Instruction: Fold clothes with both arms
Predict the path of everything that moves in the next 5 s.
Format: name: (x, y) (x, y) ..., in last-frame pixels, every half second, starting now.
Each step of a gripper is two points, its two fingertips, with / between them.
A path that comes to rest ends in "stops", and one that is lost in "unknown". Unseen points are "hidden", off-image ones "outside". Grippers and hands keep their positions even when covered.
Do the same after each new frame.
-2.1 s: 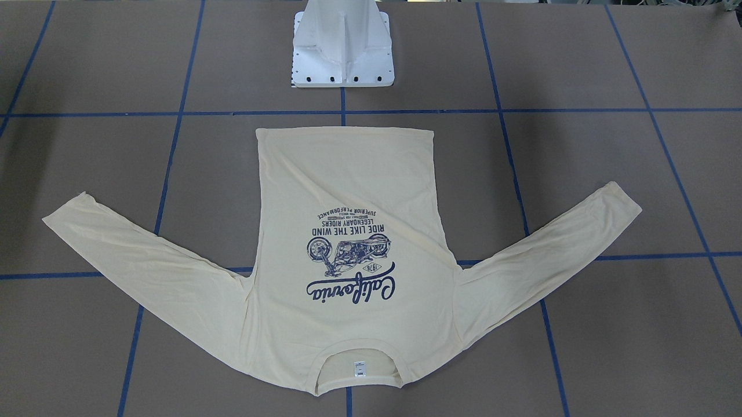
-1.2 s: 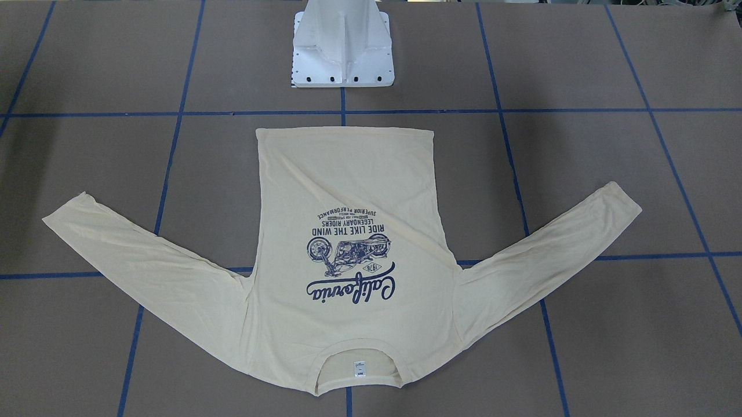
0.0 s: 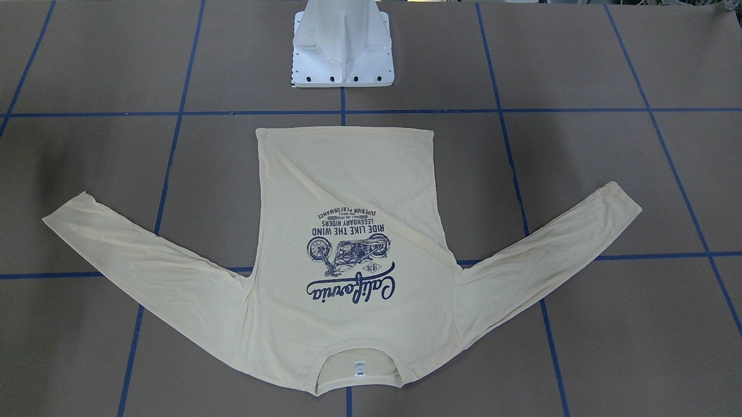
robot's right gripper: (30, 226)/outside (62, 218)/(20, 228) (78, 219)/(36, 228) (82, 217)/(40, 224) (80, 212)/(39, 219) (81, 212)/(43, 218) (79, 215)/(54, 219) (76, 215)/(66, 216) (74, 211)/(73, 211) (95, 213)/(93, 213) (156, 230)/(155, 230)

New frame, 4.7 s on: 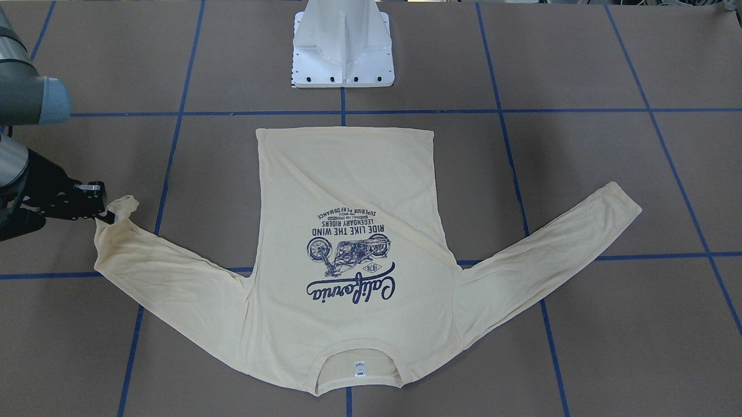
cream long-sleeve printed shirt: (349, 266) (356, 267) (364, 267) (369, 268) (372, 268) stops
robot's right gripper: (114, 220)/(112, 221) (177, 234)/(176, 234) (230, 245)/(229, 245) (276, 260)/(274, 261) (311, 268)/(309, 269) (337, 271)/(335, 271) (360, 265)/(359, 265) (385, 255)/(384, 256) (403, 265)/(402, 266) (417, 279)/(415, 280) (430, 283)/(422, 286)

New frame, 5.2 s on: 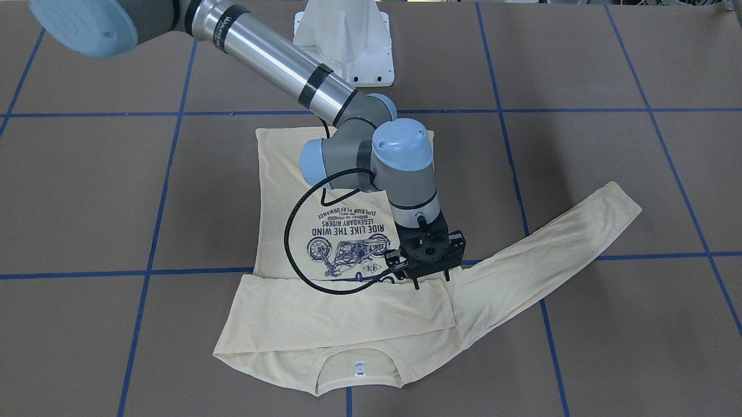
robot's left gripper: outside outside outside/(706, 219) (659, 197)/(627, 199) (633, 191)/(604, 197) (636, 194)/(609, 200) (635, 197)/(611, 203) (626, 202)/(614, 205) (615, 202)/(615, 202) (600, 191)/(600, 192) (596, 232)/(596, 232)
robot's right gripper: (444, 279)/(418, 286) (473, 268)/(425, 278) (424, 253)/(374, 260) (344, 232)/(296, 238) (306, 219)/(259, 226) (303, 219)/(256, 226) (301, 219)/(254, 226) (295, 220)/(248, 227) (291, 222)/(244, 228) (254, 222)/(207, 227) (220, 223)/(173, 227)

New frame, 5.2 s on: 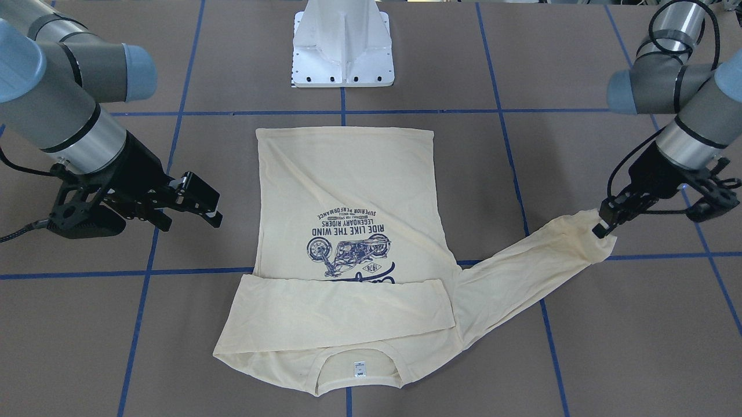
cream long-sleeve printed shirt: (372, 268) (360, 268) (354, 267) stops
robot's left gripper: (585, 258)/(584, 259) (513, 279)/(512, 279) (395, 244)/(395, 245) (333, 236)/(333, 236) (315, 256)/(315, 256) (300, 264)/(300, 264) (286, 249)/(285, 249) (286, 243)/(264, 252) (318, 235)/(286, 244) (403, 191)/(374, 195) (437, 147)/(406, 144)
robot's right gripper: (216, 224)/(170, 227) (209, 225)/(163, 229) (202, 226)/(156, 229) (175, 221)/(130, 224) (151, 223)/(107, 223) (137, 225)/(93, 225) (133, 227)/(89, 227) (133, 228)/(88, 227) (147, 214)/(104, 216) (216, 173)/(177, 174) (276, 143)/(239, 144)

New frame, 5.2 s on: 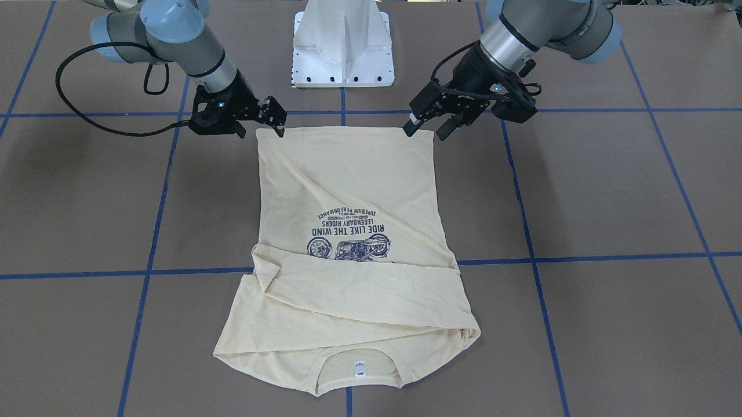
robot's left gripper: (437, 139)/(407, 134) (434, 134)/(404, 128) (433, 133)/(402, 127) (433, 131)/(402, 125) (434, 130)/(403, 124) (430, 118)/(399, 116) (432, 108)/(401, 113) (438, 122)/(409, 129) (440, 130)/(415, 136) (436, 132)/(417, 137) (432, 133)/(415, 137)
robot's right gripper: (281, 135)/(246, 136) (283, 134)/(249, 134) (281, 137)/(249, 137) (273, 139)/(255, 138) (265, 137)/(264, 137) (272, 123)/(271, 123) (278, 111)/(277, 111) (277, 112)/(277, 112) (275, 114)/(275, 114) stops

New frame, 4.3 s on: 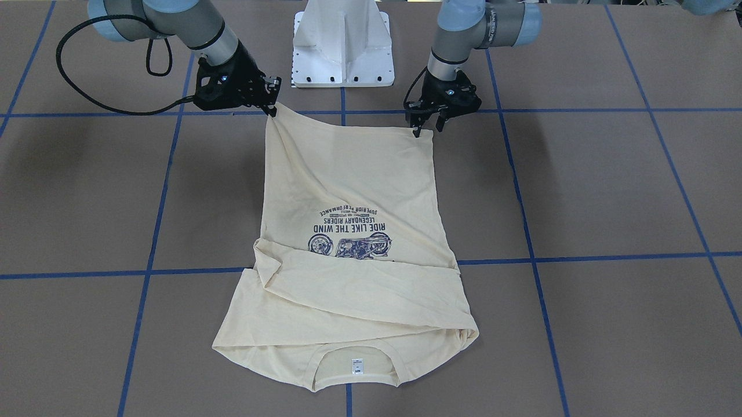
robot's left gripper: (438, 131)/(415, 136) (434, 132)/(417, 136) (430, 134)/(413, 138) (422, 136)/(418, 137) (422, 136)/(417, 136) (438, 134)/(416, 139) (444, 130)/(413, 138) (440, 131)/(414, 138) (435, 133)/(417, 138) (431, 135)/(419, 138) (428, 135)/(418, 137)

